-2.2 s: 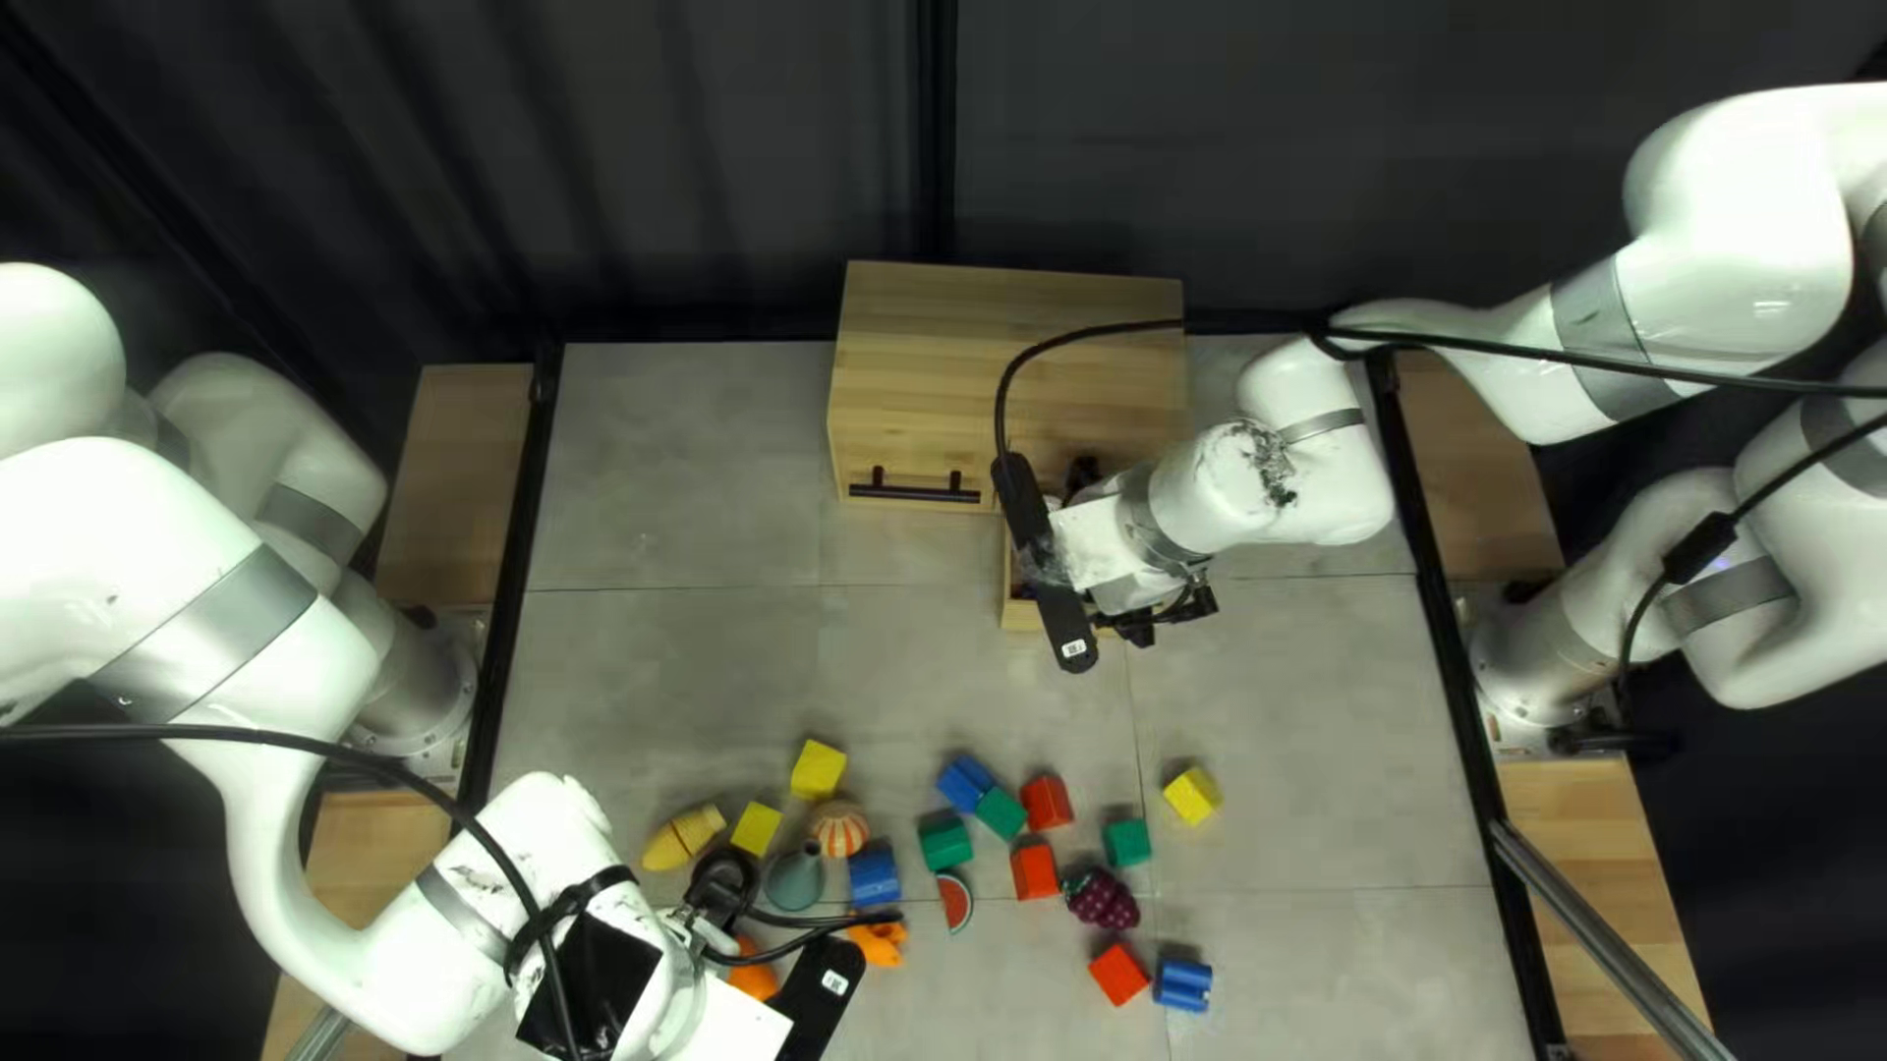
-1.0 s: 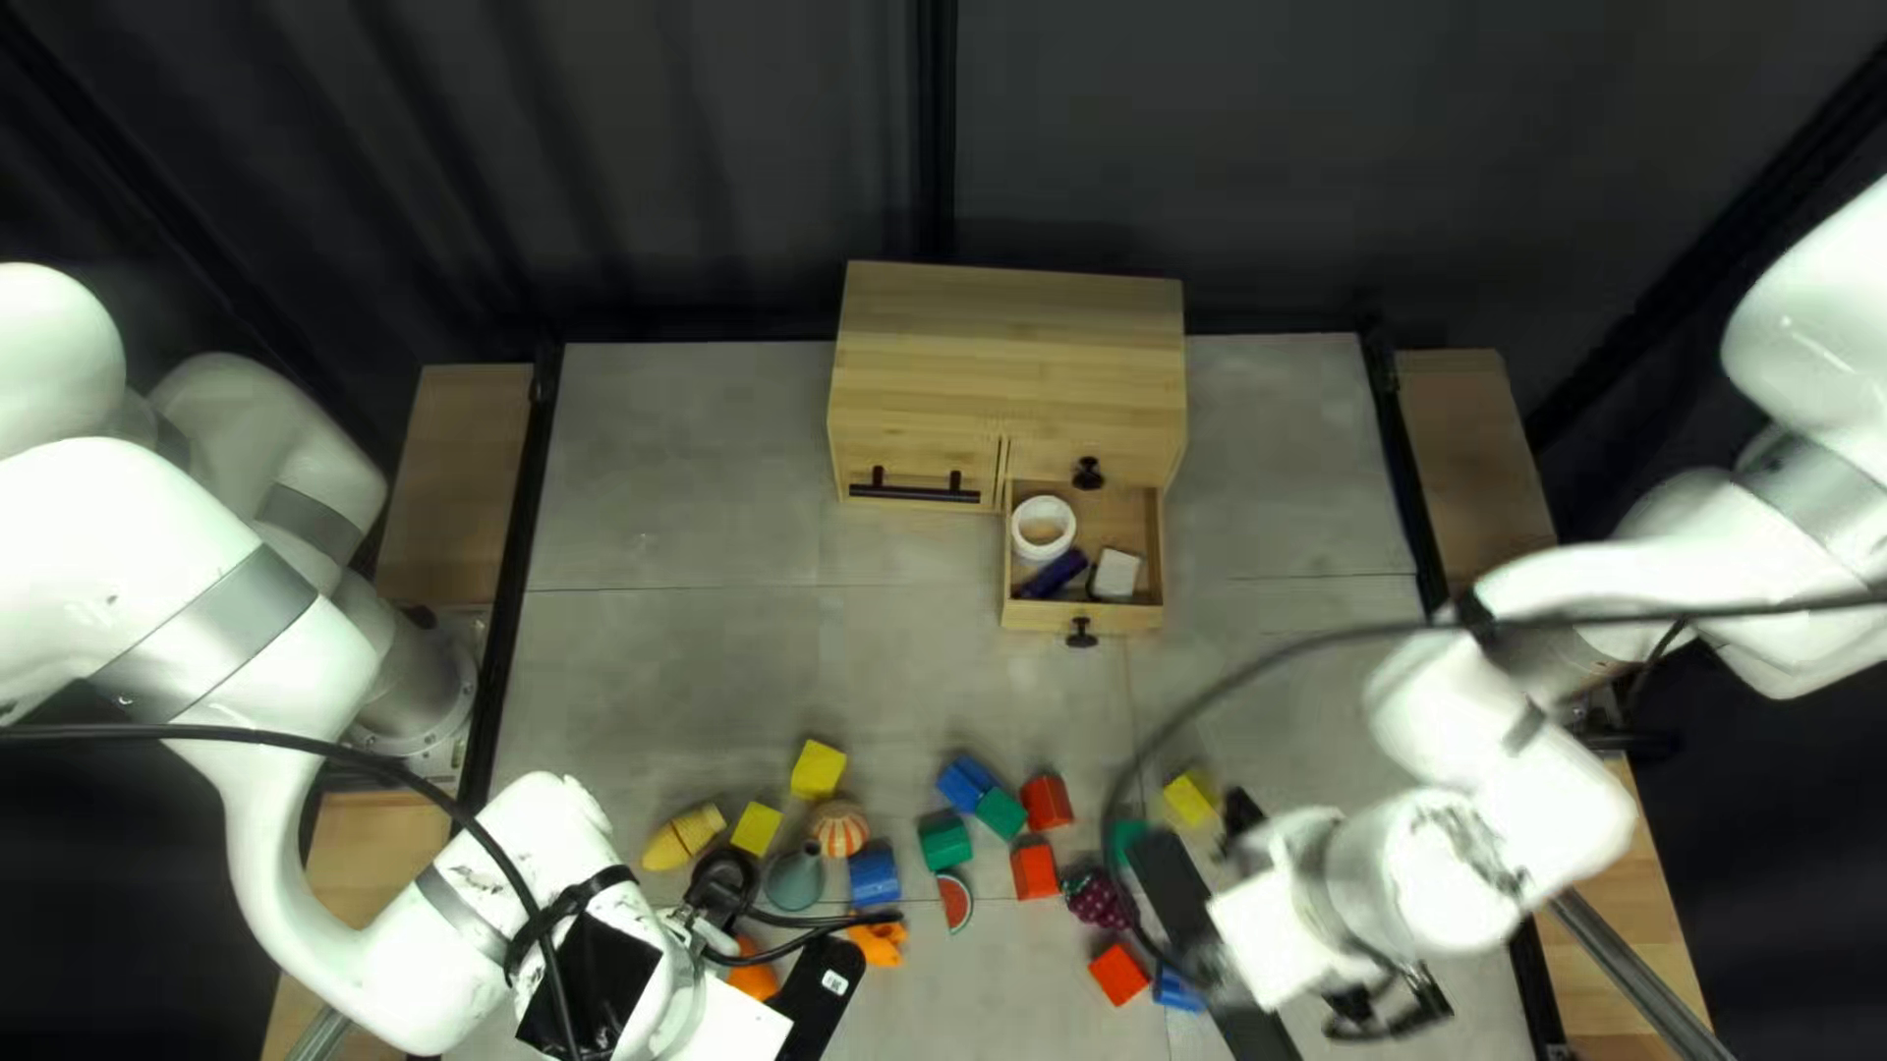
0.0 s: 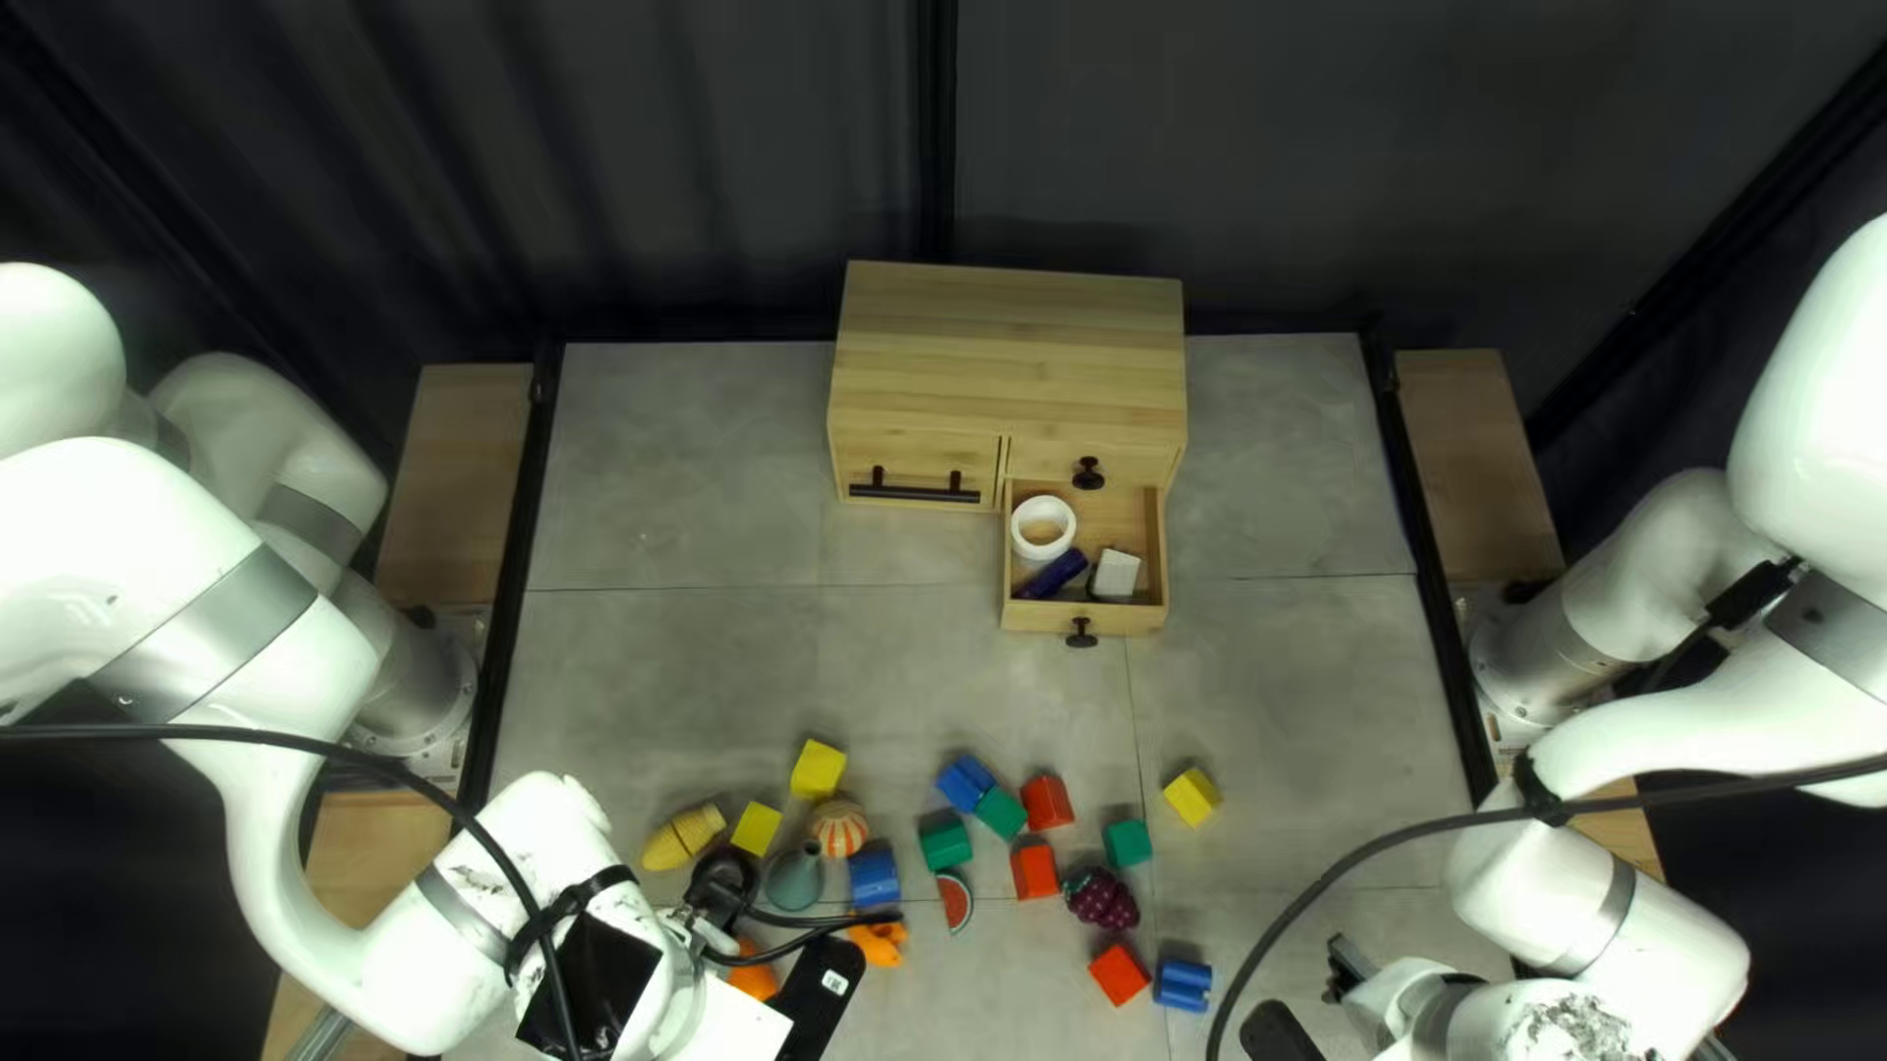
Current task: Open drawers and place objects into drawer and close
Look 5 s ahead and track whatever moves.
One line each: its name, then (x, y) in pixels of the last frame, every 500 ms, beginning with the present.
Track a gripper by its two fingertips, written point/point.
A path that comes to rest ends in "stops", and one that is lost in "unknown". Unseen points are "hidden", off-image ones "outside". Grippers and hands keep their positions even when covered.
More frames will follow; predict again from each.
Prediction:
left gripper: (740, 890)/(678, 967) (744, 889)/(679, 965) (762, 895)/(682, 962) (775, 920)/(675, 967) (774, 919)/(673, 965) (780, 907)/(677, 947) (786, 895)/(680, 928) (787, 884)/(679, 911) (780, 872)/(680, 892) (762, 872)/(693, 885) (774, 842)/(713, 860)

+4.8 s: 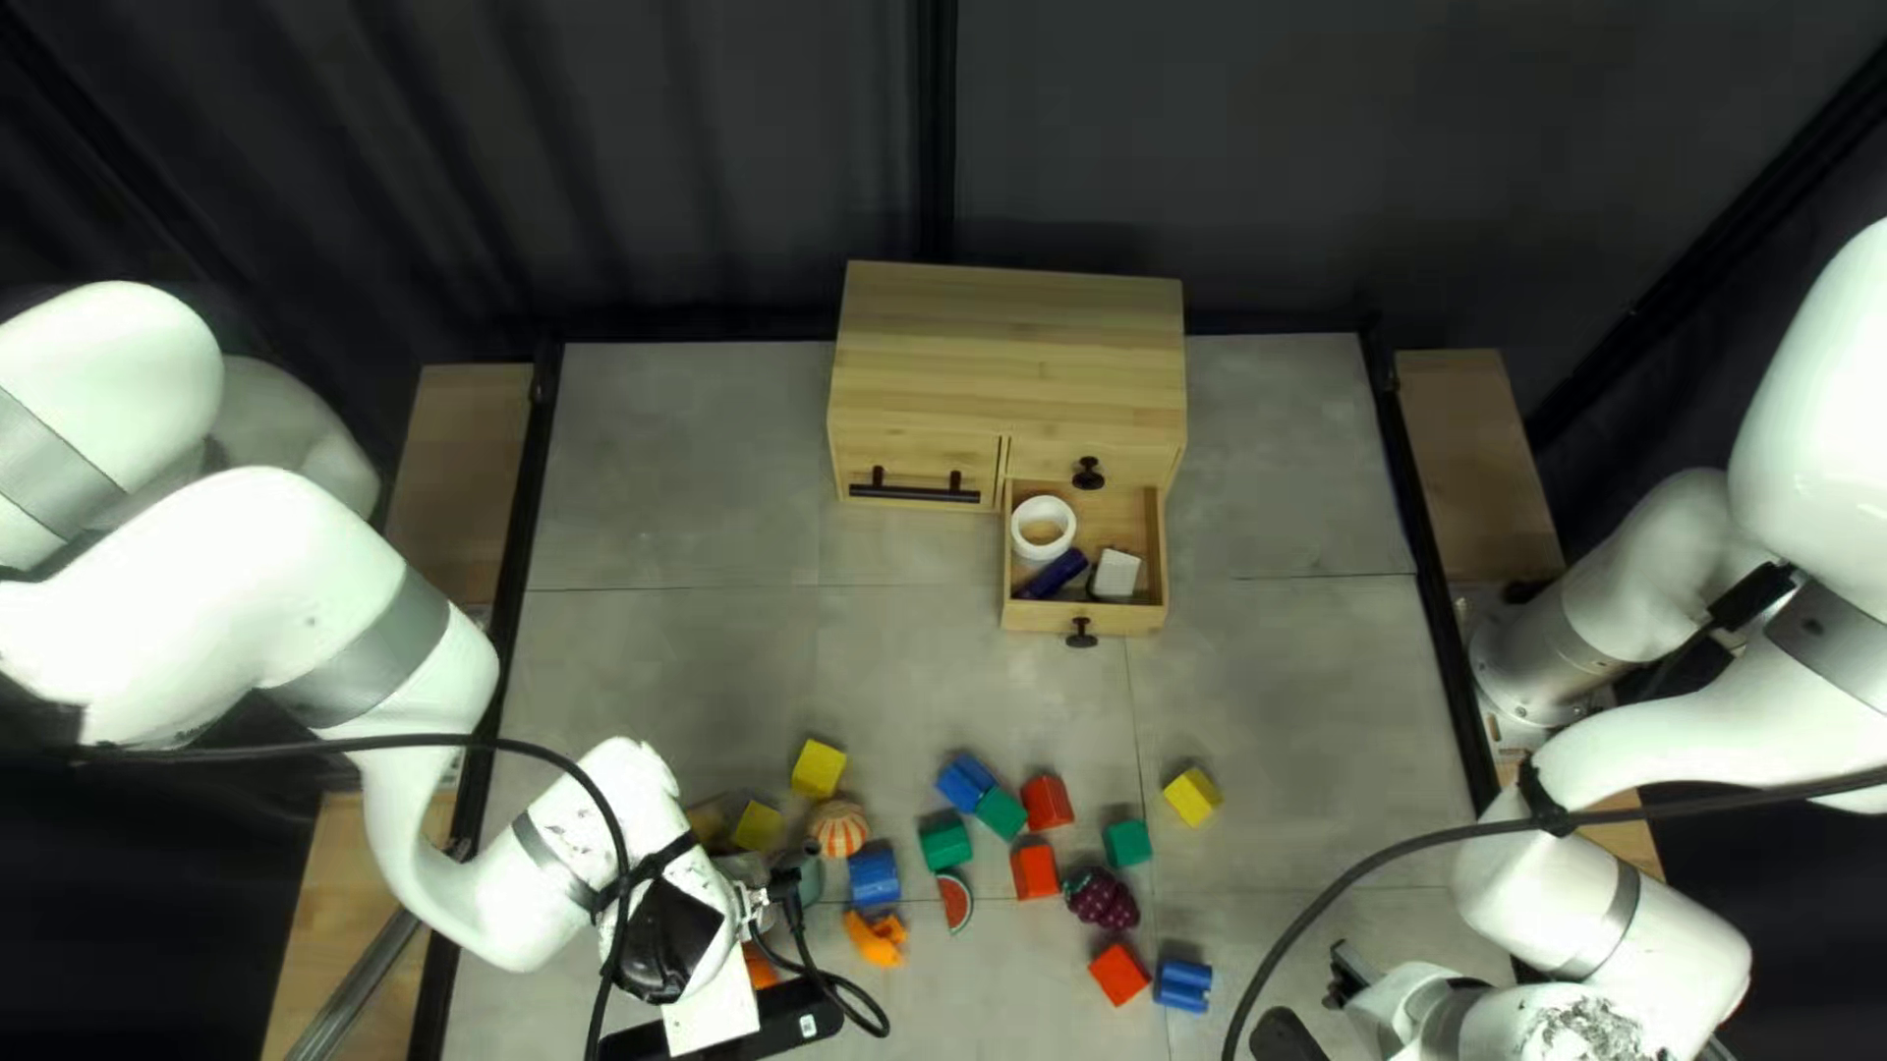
left gripper: (758, 872)/(696, 884) (797, 796)/(738, 823) (856, 735)/(806, 774) (900, 708)/(860, 753) (965, 612)/(947, 674) (1031, 541)/(1026, 606) (1058, 520)/(1058, 584) (1084, 499)/(1090, 561) (1081, 503)/(1085, 575) (1035, 546)/(1025, 642) (989, 589)/(965, 708)

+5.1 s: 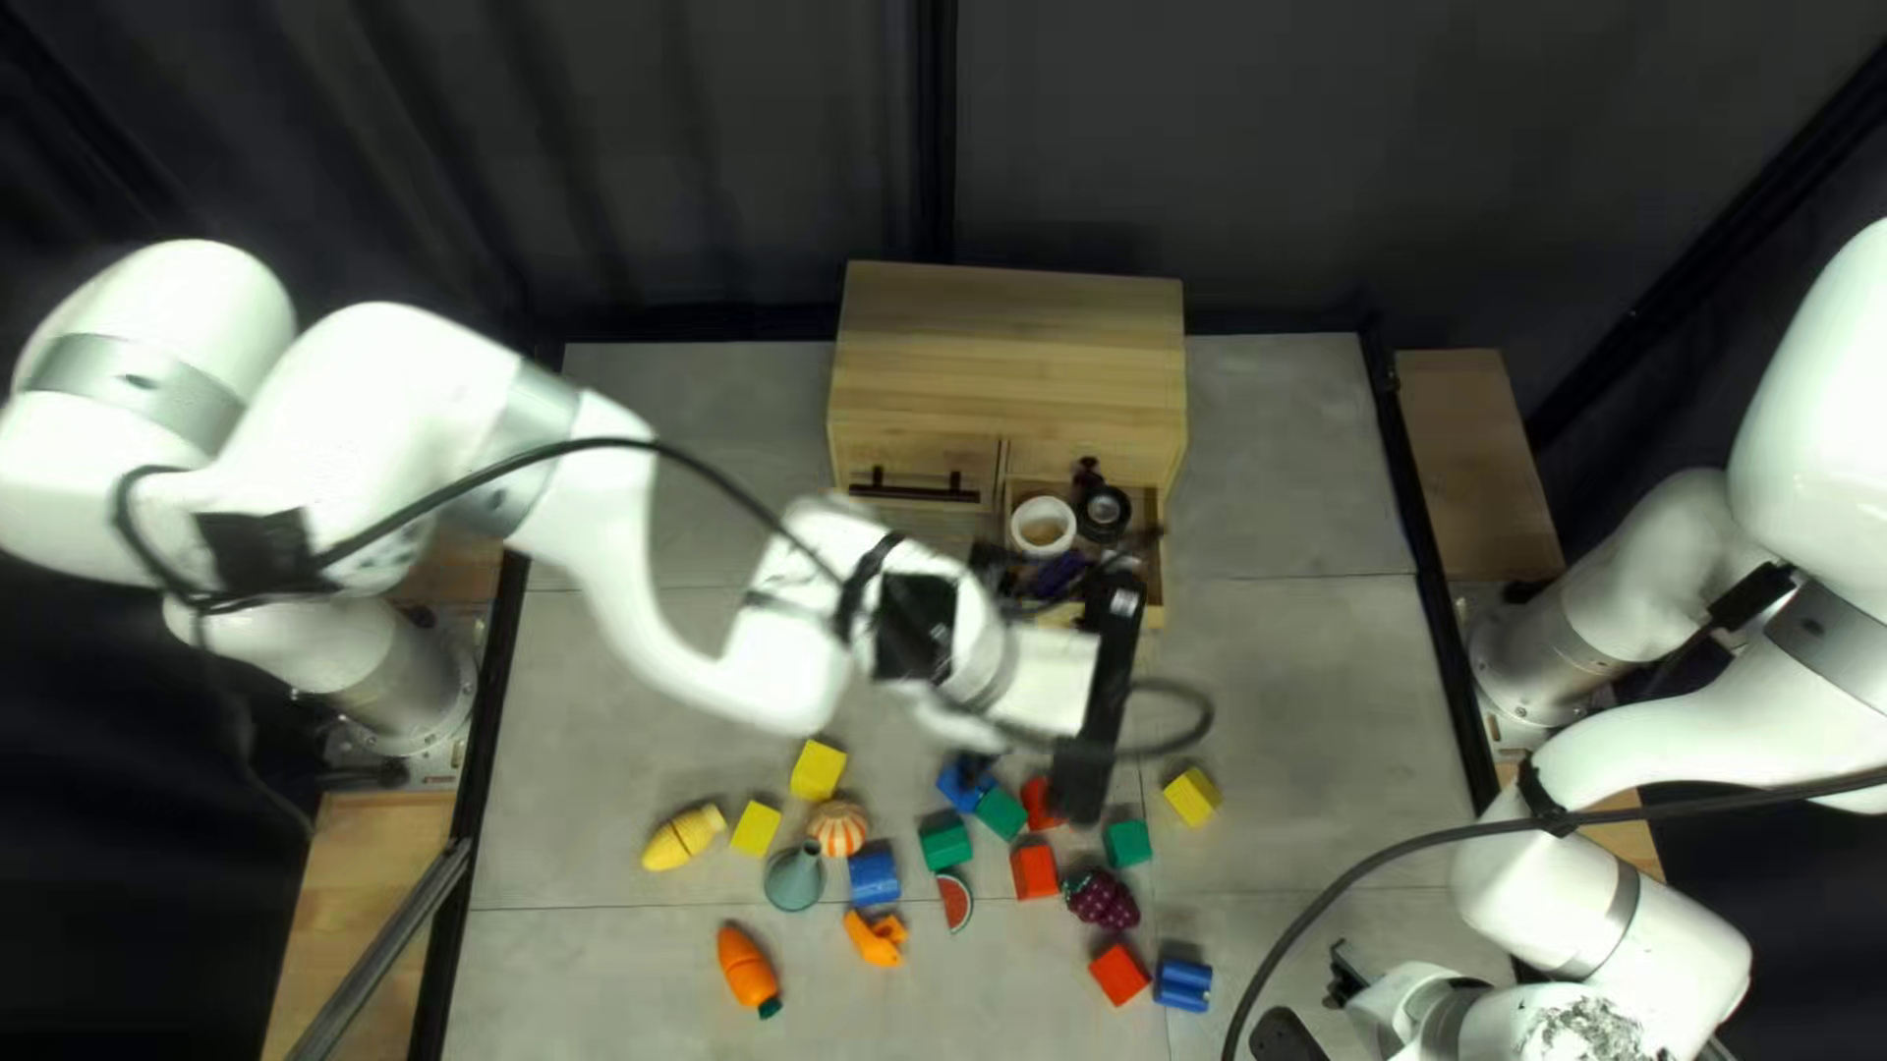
left gripper: (982, 595)/(955, 719) (881, 712)/(837, 820) (780, 829)/(719, 921) (720, 896)/(654, 981) (705, 911)/(640, 996) stops
right gripper: (1327, 975)/(1436, 1058) (1327, 975)/(1436, 1058) (1327, 975)/(1436, 1058) (1325, 972)/(1434, 1056) (1296, 947)/(1411, 1033) (1248, 892)/(1370, 965) (1199, 826)/(1329, 880) (1149, 774)/(1285, 810) (1099, 748)/(1233, 769) (1048, 722)/(1181, 728) (1027, 697)/(1158, 696)

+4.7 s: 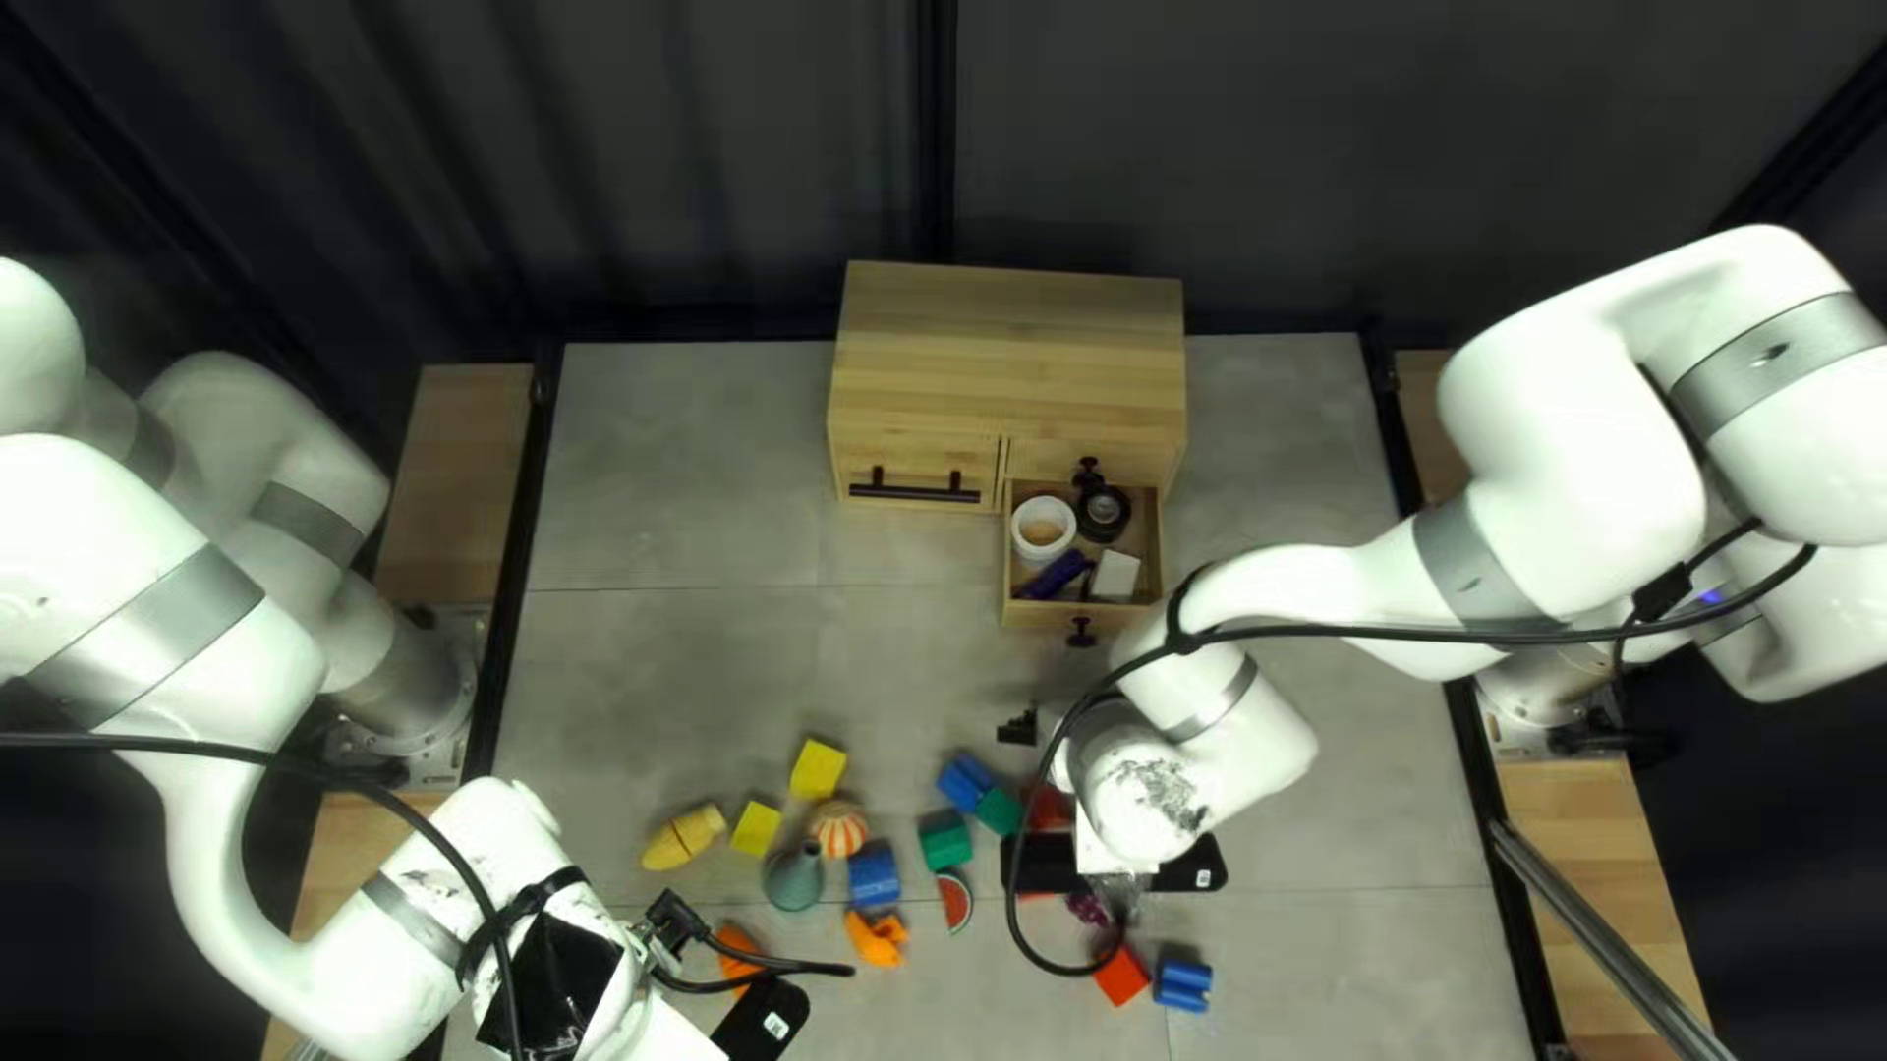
wooden drawer with black knob: (1082, 560) (1082, 560) (1082, 560) (1082, 560) (1082, 558) (1082, 548) (1085, 538) (1088, 535) stops
right gripper: (1026, 710)/(1159, 710) (1027, 687)/(1158, 686) (1028, 664)/(1156, 661) (1029, 645)/(1156, 643) (1029, 633)/(1156, 633) (1031, 617)/(1156, 614) (1034, 603)/(1158, 603) (1039, 600)/(1163, 600) (1045, 598)/(1169, 597) stops

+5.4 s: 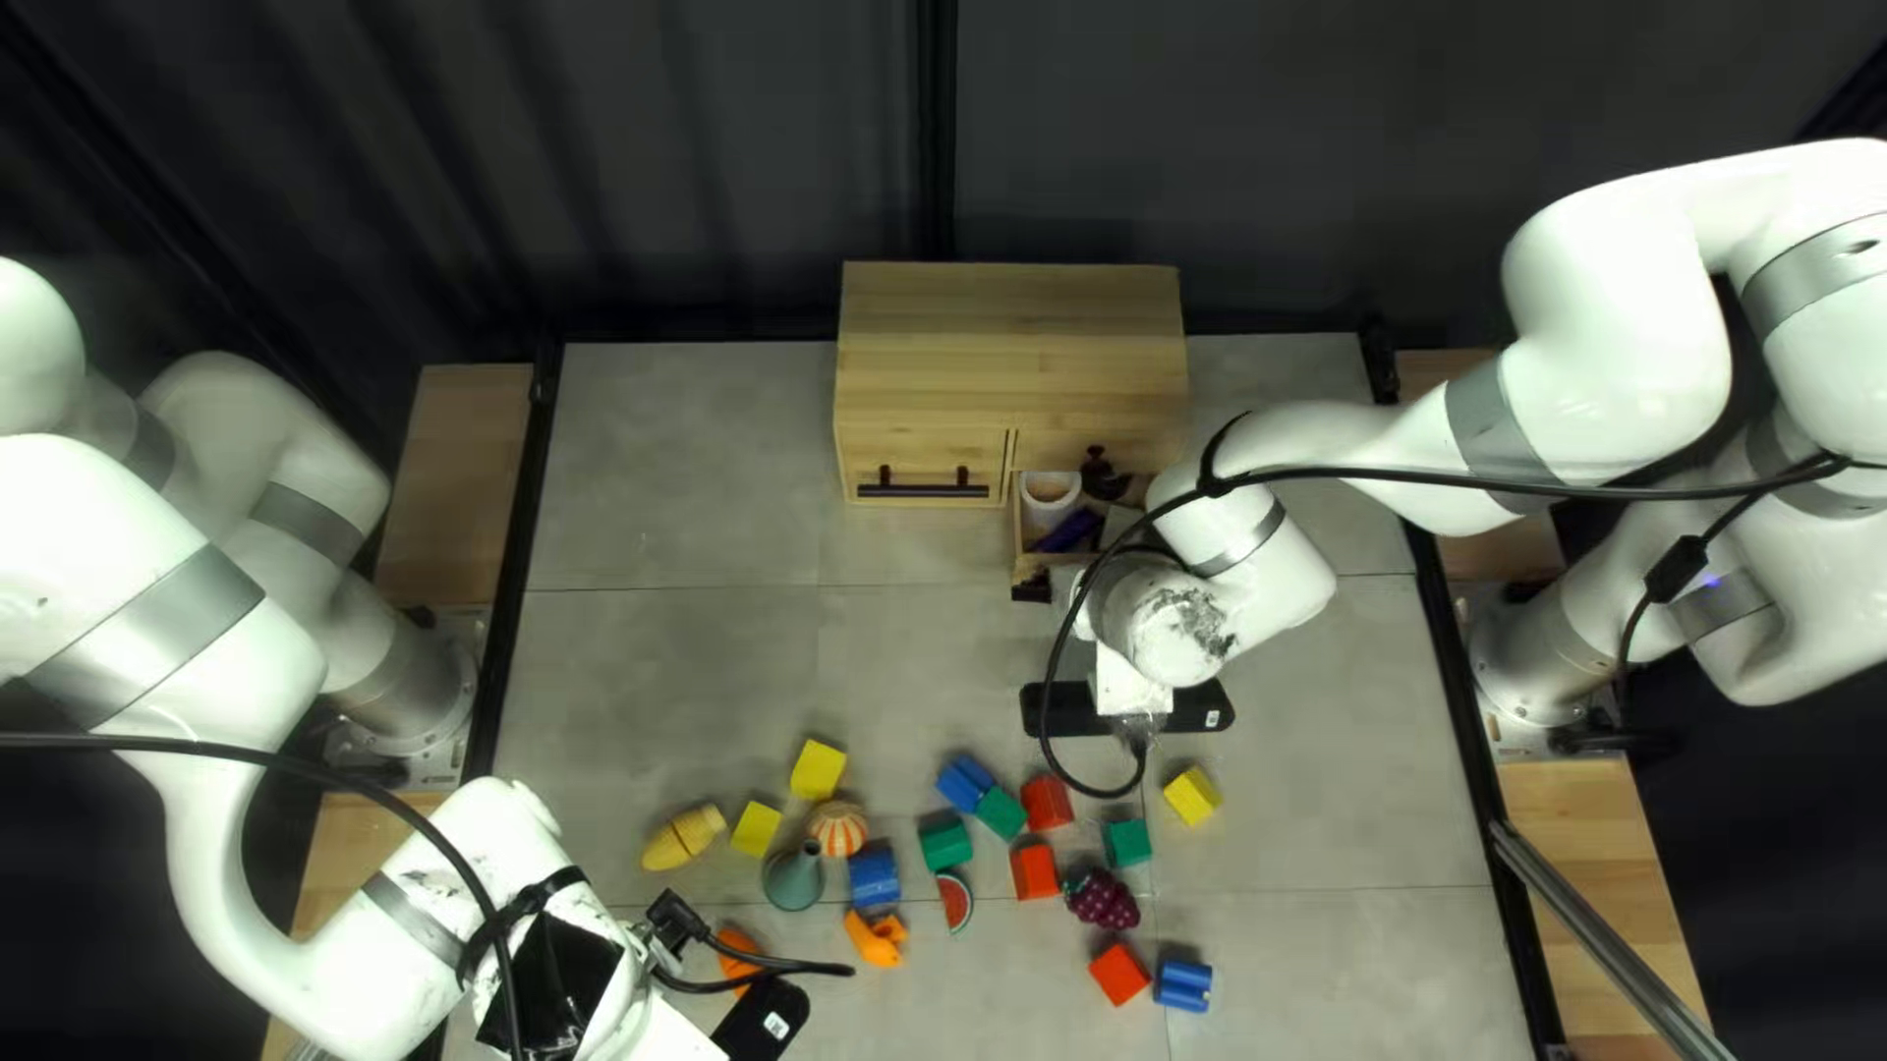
wooden drawer with black knob: (1091, 516) (1091, 499) (1091, 486) (1091, 481) (1090, 476) stops
right gripper: (1041, 575)/(1165, 572) (1033, 550)/(1157, 547) (1030, 532)/(1153, 529) (1034, 525)/(1158, 522) (1036, 519)/(1160, 516) (1038, 512)/(1161, 509) (1033, 501)/(1157, 498) (1034, 498)/(1158, 495) (1035, 497)/(1159, 494) (1036, 495)/(1160, 492) (1039, 508)/(1165, 512)

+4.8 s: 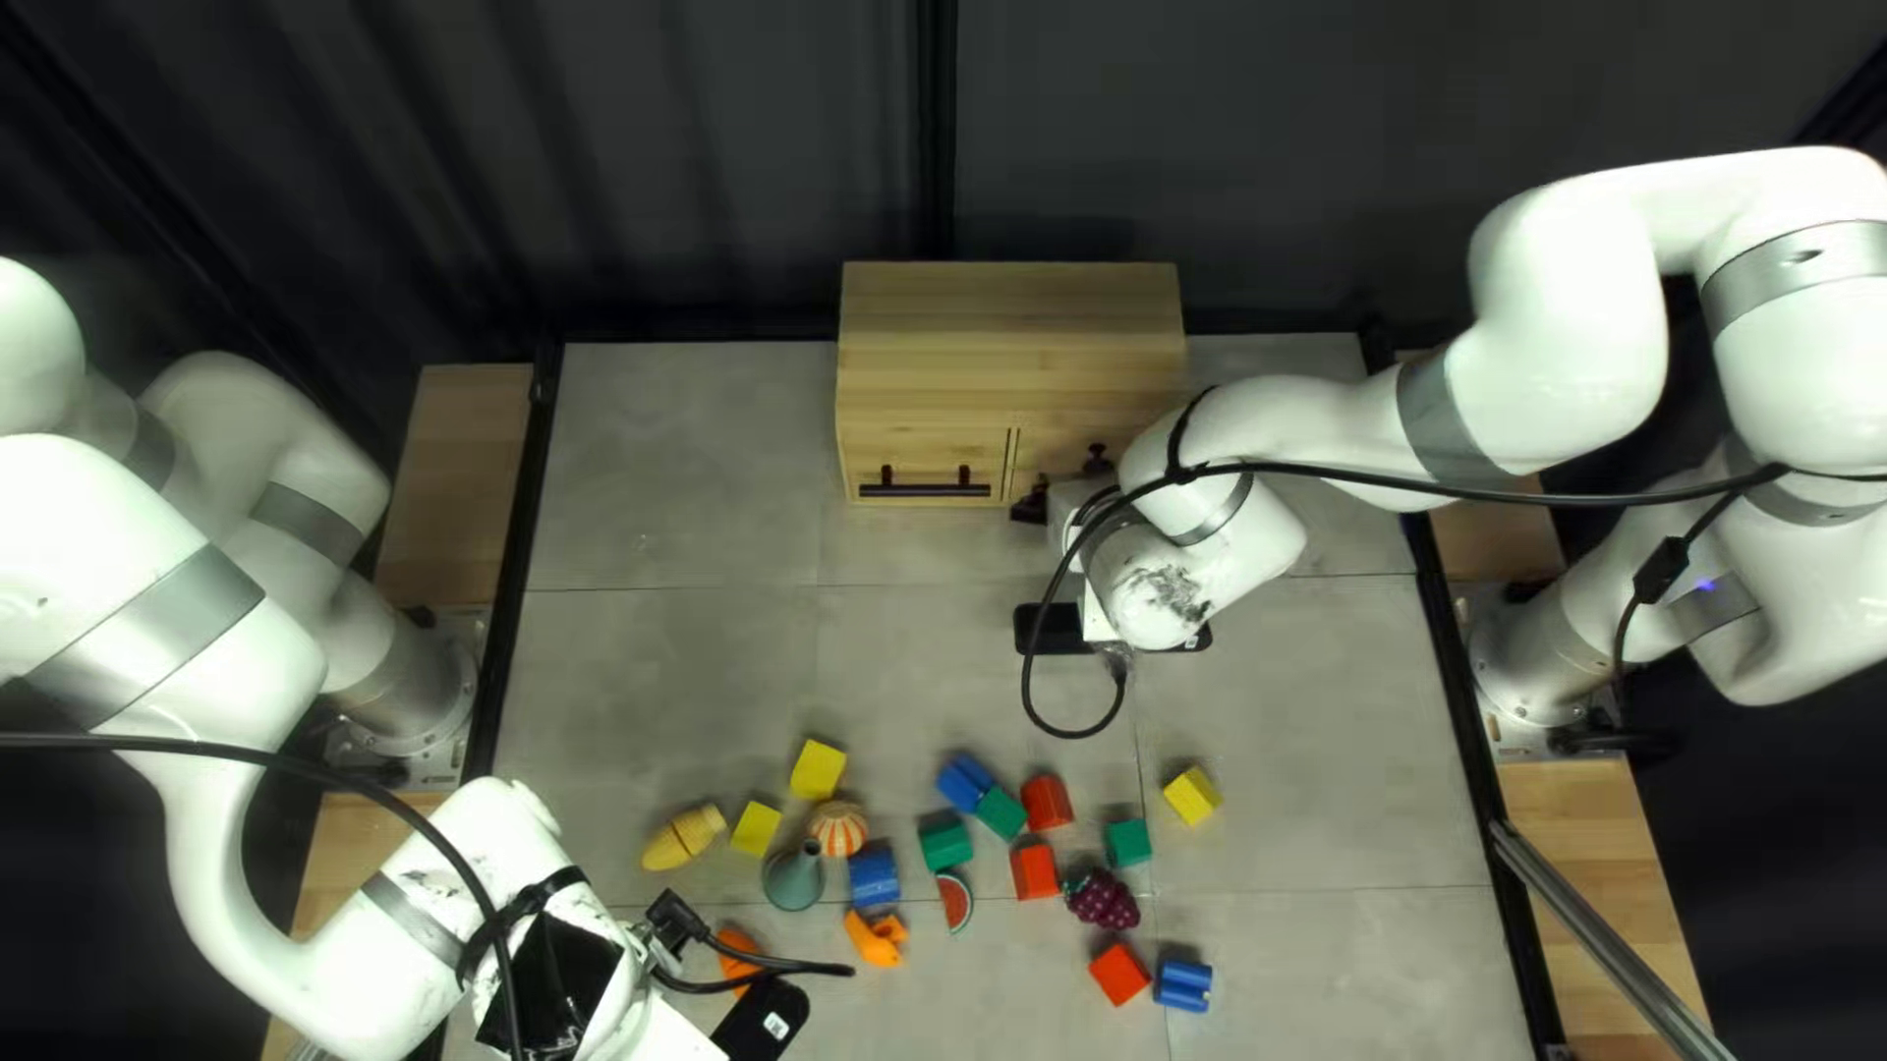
right gripper: (1038, 495)/(1162, 492) (1042, 528)/(1170, 541) (1116, 542)/(1238, 613) (1232, 629)/(1342, 737) (1304, 854)/(1434, 934) (1360, 967)/(1487, 1049) (1369, 951)/(1494, 1040) stops

